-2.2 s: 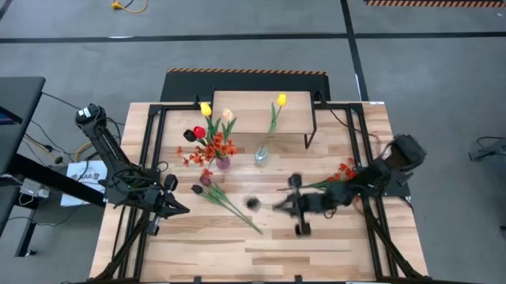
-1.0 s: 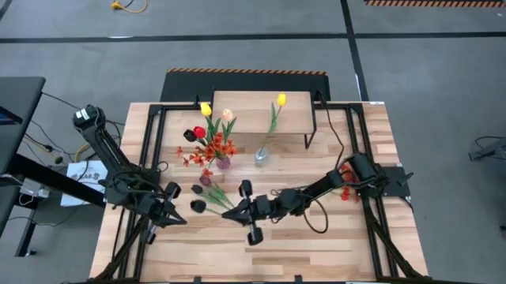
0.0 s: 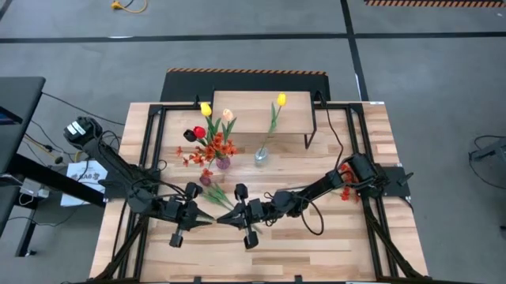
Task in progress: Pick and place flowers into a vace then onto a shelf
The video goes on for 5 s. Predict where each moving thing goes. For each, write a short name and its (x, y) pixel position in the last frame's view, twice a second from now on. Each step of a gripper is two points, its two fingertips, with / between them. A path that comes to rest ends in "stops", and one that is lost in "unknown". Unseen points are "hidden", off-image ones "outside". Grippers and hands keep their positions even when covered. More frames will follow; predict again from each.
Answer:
black tulip with bare stem: (217, 220) (217, 220) (216, 220) (215, 220) (215, 220) (217, 219) (217, 217) (217, 217) (218, 216) (230, 209) (250, 196)
robot's left gripper: (213, 219)/(212, 223) (215, 215)/(213, 222) (214, 218)/(214, 219) (212, 220)/(212, 220) (213, 221)/(213, 221) (216, 221)/(216, 221) (216, 219)/(216, 219) (218, 217)/(218, 217) (218, 214)/(217, 218) (213, 220)/(210, 228) (204, 217)/(201, 224)

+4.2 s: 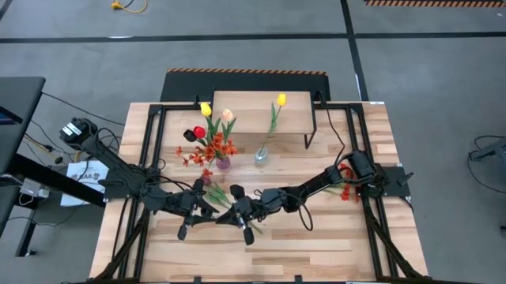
black tulip with bare stem: (218, 216) (238, 204) (258, 191) (272, 173) (267, 138) (267, 124) (264, 123) (263, 122) stops
robot's left gripper: (219, 212)/(217, 219) (204, 227)/(200, 234) (203, 215)/(201, 223) (204, 213)/(202, 220) (204, 212)/(202, 220) (204, 212)/(202, 219) stops
robot's right gripper: (216, 222)/(216, 222) (217, 224)/(217, 224) (230, 211)/(230, 211) (265, 170)/(265, 170) (262, 135)/(262, 135) (264, 123)/(264, 123) (262, 124)/(262, 124) (259, 122)/(259, 122) stops

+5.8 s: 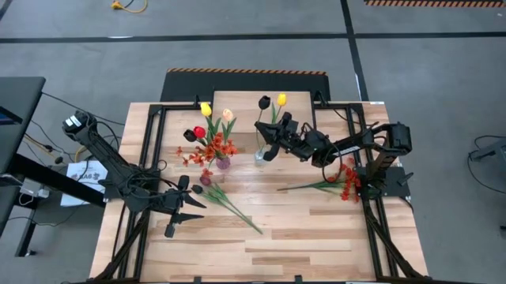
black tulip with bare stem: (259, 121) (259, 122) (257, 127) (243, 133) stops
robot's right gripper: (256, 123)/(256, 123) (255, 123)/(255, 123) (254, 126)/(255, 125) (252, 130)/(254, 127) (251, 137)/(253, 133) (248, 176)/(249, 171) (254, 198)/(254, 193) (239, 205)/(239, 201) (227, 208)/(228, 203) (224, 211)/(225, 206) (225, 207)/(226, 202)

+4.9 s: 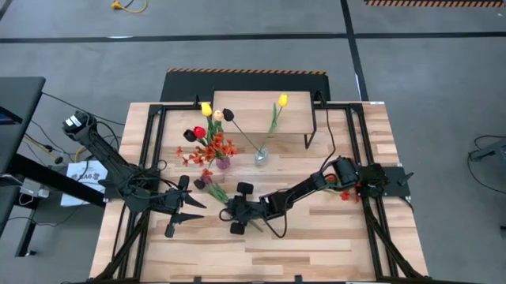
black tulip with green leaves: (226, 204) (225, 204) (225, 203) (227, 207) (231, 215) (236, 245) (215, 246) (224, 233) (229, 223) (227, 219) (225, 214)
dark pink tulip: (231, 204) (233, 197) (235, 190) stops
robot's left gripper: (206, 208)/(204, 216) (206, 208)/(204, 216) (206, 208)/(204, 216) (206, 208)/(204, 216) (206, 209)/(204, 216) (206, 208)/(204, 216) (206, 209)/(204, 216) (206, 208)/(204, 216) (221, 203)/(220, 211) (226, 207)/(225, 216) (229, 209)/(227, 217)
robot's right gripper: (225, 207)/(226, 203) (227, 204)/(228, 199) (228, 203)/(228, 203) (231, 212)/(231, 212) (236, 216)/(236, 216) (245, 241)/(245, 241) (223, 245)/(223, 245) (231, 232)/(231, 232) (235, 225)/(235, 225) (233, 221)/(233, 221) (232, 213)/(232, 213)

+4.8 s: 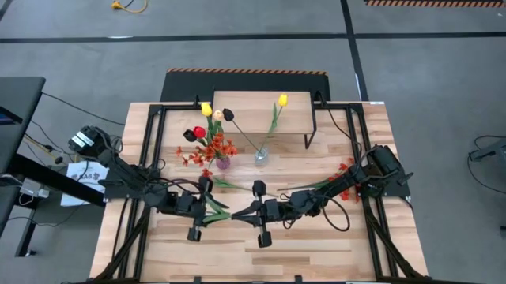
black tulip with green leaves: (226, 216) (225, 211) (224, 211) (225, 211) (227, 211) (228, 210) (229, 211) (236, 206) (268, 182) (278, 150) (274, 127)
robot's left gripper: (229, 209)/(227, 217) (228, 209)/(227, 217) (228, 210)/(228, 213) (230, 213)/(230, 213) (232, 214)/(232, 214) (232, 213)/(232, 214) (232, 213)/(231, 216) (220, 219)/(217, 224) (197, 224)/(195, 230) stops
robot's right gripper: (232, 216)/(232, 216) (231, 211)/(231, 211) (231, 211)/(231, 211) (230, 215)/(230, 211) (230, 215)/(230, 211) (230, 213)/(230, 210) (230, 212)/(230, 212) (235, 212)/(235, 212) (257, 200)/(257, 200) (271, 149)/(271, 149) (272, 124)/(272, 124)

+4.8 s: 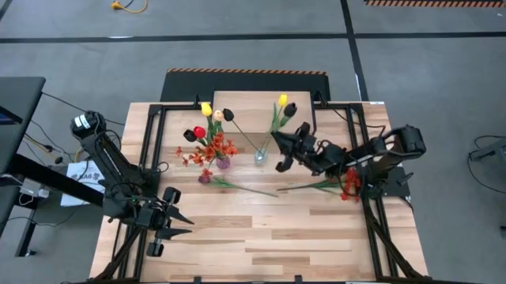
black tulip with green leaves: (275, 129) (271, 126) (267, 123) (264, 129) (263, 139) (270, 153) (266, 157) (266, 156) (267, 156) (275, 144) (279, 135)
robot's right gripper: (272, 132)/(272, 132) (273, 122)/(273, 122) (264, 124)/(264, 124) (261, 128)/(263, 126) (257, 146)/(263, 138) (268, 156)/(273, 148) (274, 150)/(278, 144) (271, 173)/(271, 173) (259, 162)/(259, 162) (269, 138)/(269, 138) (266, 136)/(266, 136)

